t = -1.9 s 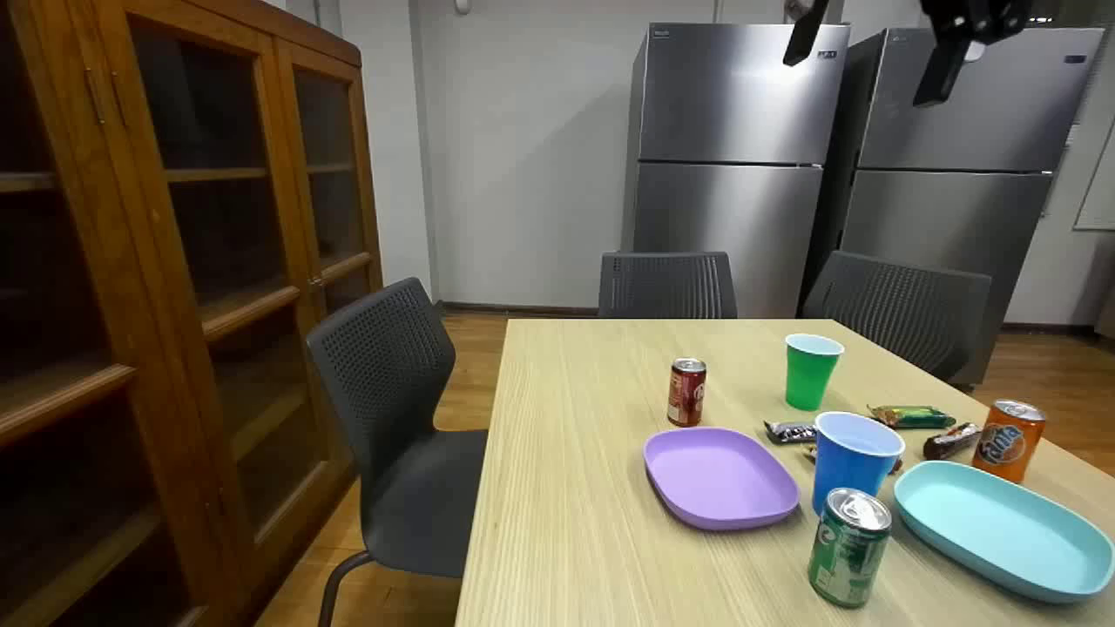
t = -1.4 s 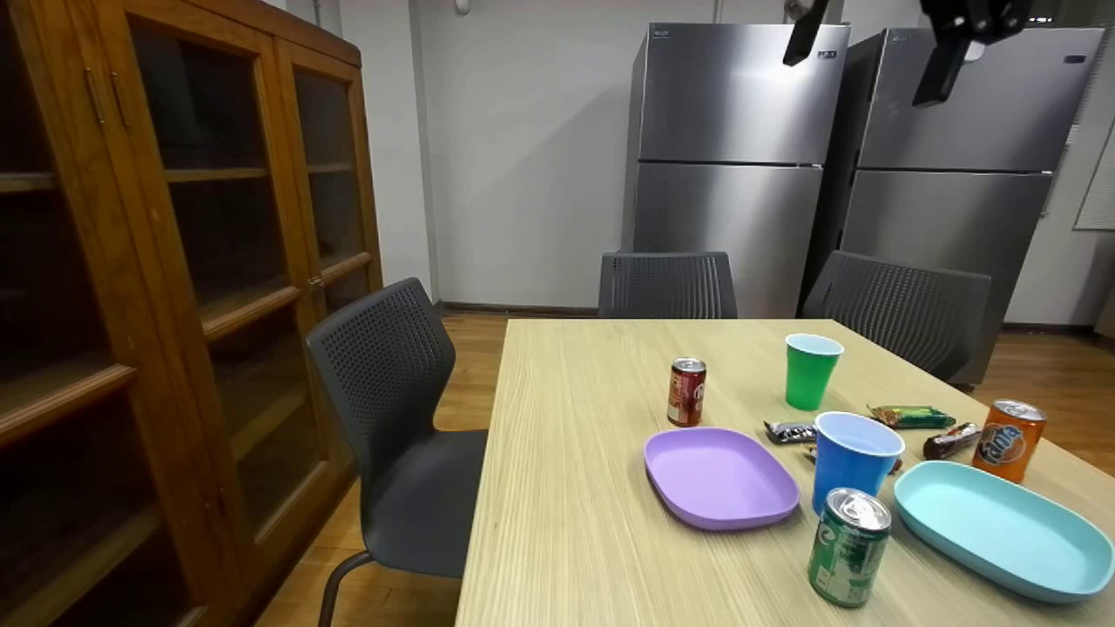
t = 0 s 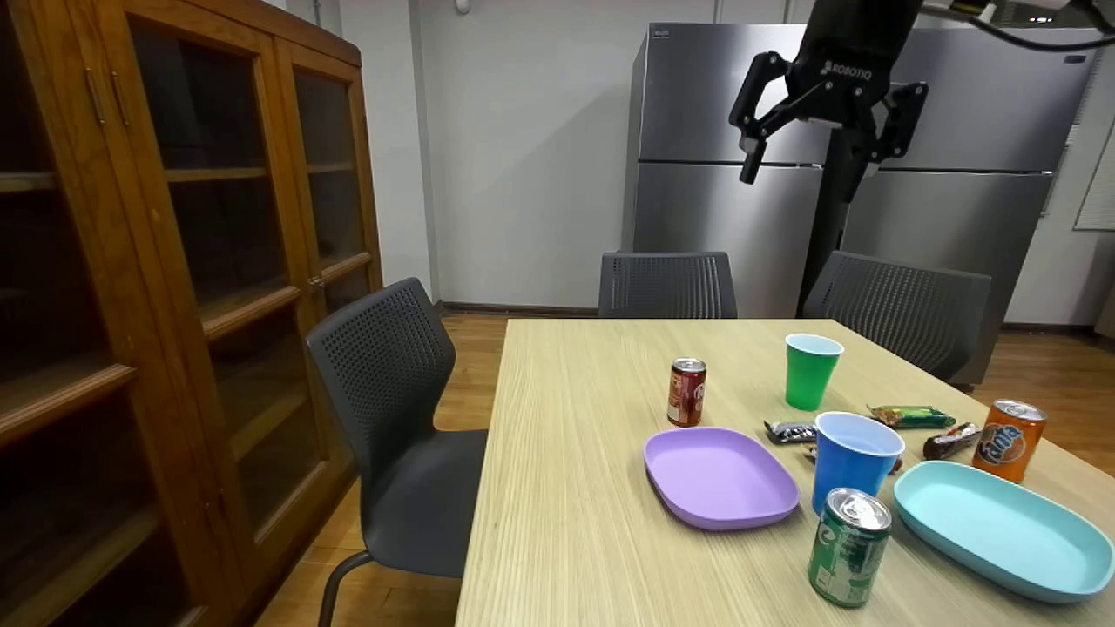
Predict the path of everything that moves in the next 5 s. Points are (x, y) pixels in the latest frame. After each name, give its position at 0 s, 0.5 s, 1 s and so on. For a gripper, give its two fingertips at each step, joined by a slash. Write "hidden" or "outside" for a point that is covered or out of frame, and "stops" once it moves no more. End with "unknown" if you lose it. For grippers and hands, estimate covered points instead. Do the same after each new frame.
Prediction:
gripper: (836, 200)/(750, 185) (823, 235)/(744, 227) (820, 242)/(743, 236) (815, 250)/(739, 245) (799, 280)/(726, 276) (779, 307)/(709, 304) (760, 327)/(696, 325) (745, 343)/(685, 342) (732, 359)/(675, 358) (725, 372)/(670, 372) (716, 377)/(663, 378)

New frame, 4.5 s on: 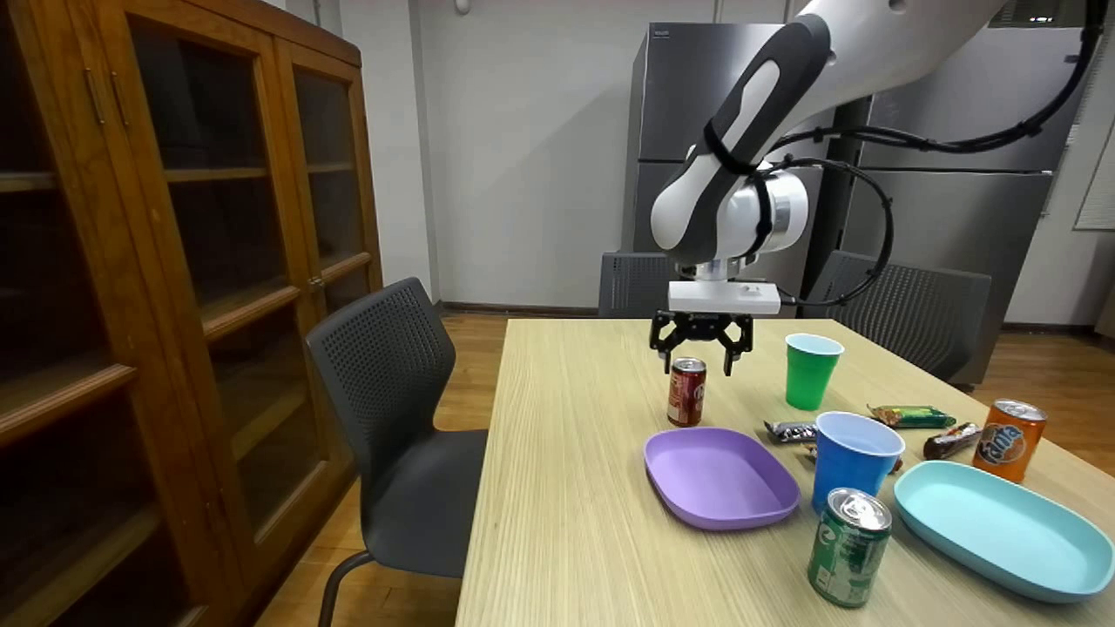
dark red soda can: (686, 392) (685, 391) (684, 391) (681, 384) (676, 366) (673, 357) (678, 380) (683, 404) (686, 423) (686, 436) (686, 439)
gripper: (724, 373)/(669, 373) (716, 377)/(662, 378) (706, 377)/(665, 377) (700, 368)/(665, 368) (693, 339)/(658, 339) (695, 339)/(657, 339) (711, 358)/(670, 359) (713, 390)/(671, 392) (708, 405)/(665, 406) (709, 417)/(666, 418) (712, 404)/(654, 405)

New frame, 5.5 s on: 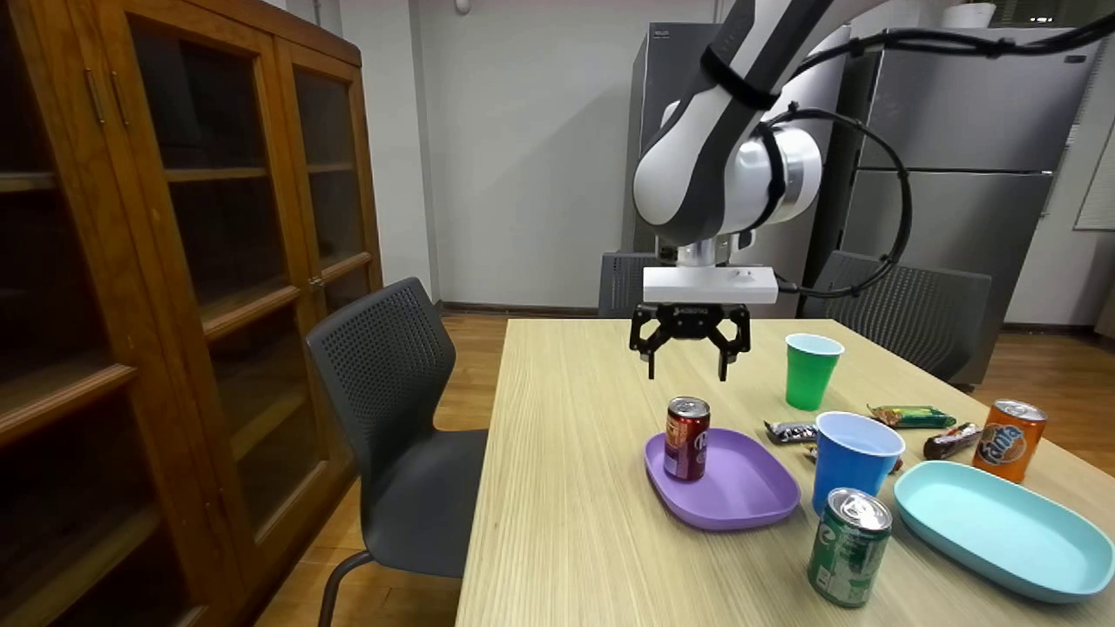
gripper: (718, 377)/(654, 378) (743, 353)/(673, 354) (795, 355)/(721, 358) (821, 363)/(745, 366) (819, 376)/(743, 381) (836, 411)/(762, 420) (860, 445)/(785, 458) (869, 475)/(795, 491) (888, 506)/(813, 525) (891, 529)/(818, 546) (880, 533)/(829, 545)

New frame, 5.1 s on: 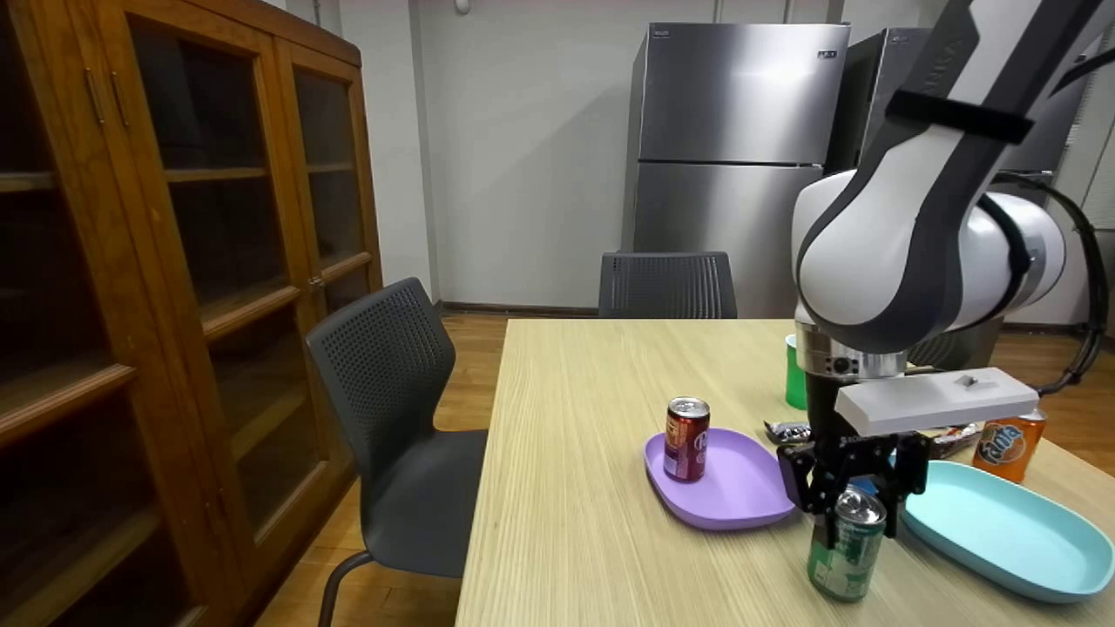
green soda can: (847, 543) (831, 498) (796, 449) (767, 424) (751, 422) (743, 426) (735, 430) stops
gripper: (880, 532)/(829, 544) (862, 488)/(812, 498) (826, 440)/(778, 448) (794, 416)/(749, 419) (777, 419)/(732, 420) (768, 427)/(723, 425) (761, 431)/(717, 427) (762, 430)/(715, 425) (772, 421)/(706, 414) (772, 383)/(707, 374) (825, 338)/(756, 324)

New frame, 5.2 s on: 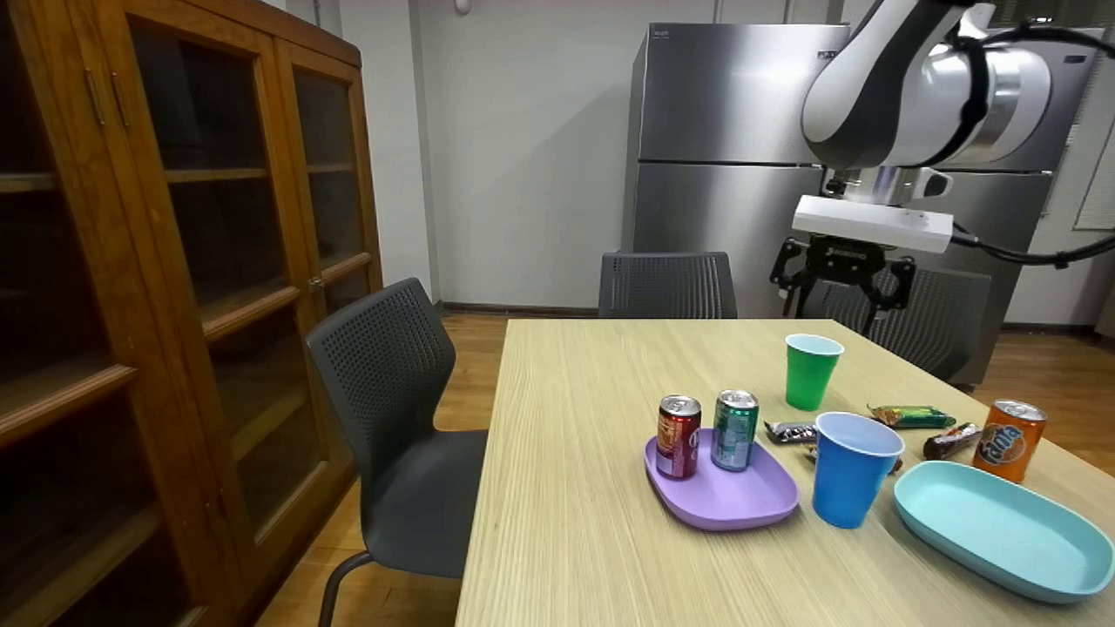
gripper: (861, 331)/(789, 316) (954, 336)/(872, 316) (964, 338)/(881, 318) (975, 354)/(890, 334) (1011, 371)/(924, 350) (1021, 386)/(937, 365) (1021, 405)/(941, 382) (1033, 418)/(955, 393) (1036, 414)/(959, 389) (1039, 406)/(962, 381) (1053, 410)/(973, 385)

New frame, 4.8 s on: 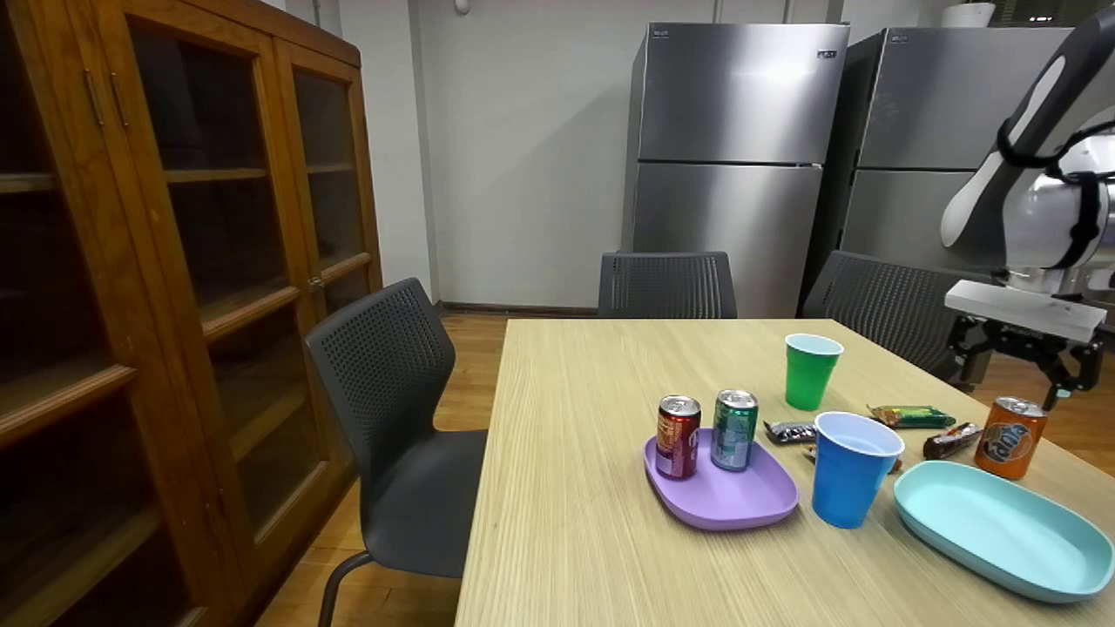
orange Fanta can: (1009, 439) (1009, 439) (1009, 439) (1009, 439) (1002, 428) (992, 397) (972, 366) (937, 346) (902, 329) (859, 336) (821, 357)
gripper: (1048, 407)/(969, 382) (1056, 417)/(975, 392) (1059, 426)/(978, 401) (1054, 430)/(978, 407) (1039, 426)/(986, 410) (1028, 391)/(976, 376) (1011, 355)/(956, 342) (980, 330)/(924, 320) (935, 315)/(879, 306) (894, 317)/(837, 309) (849, 343)/(792, 338)

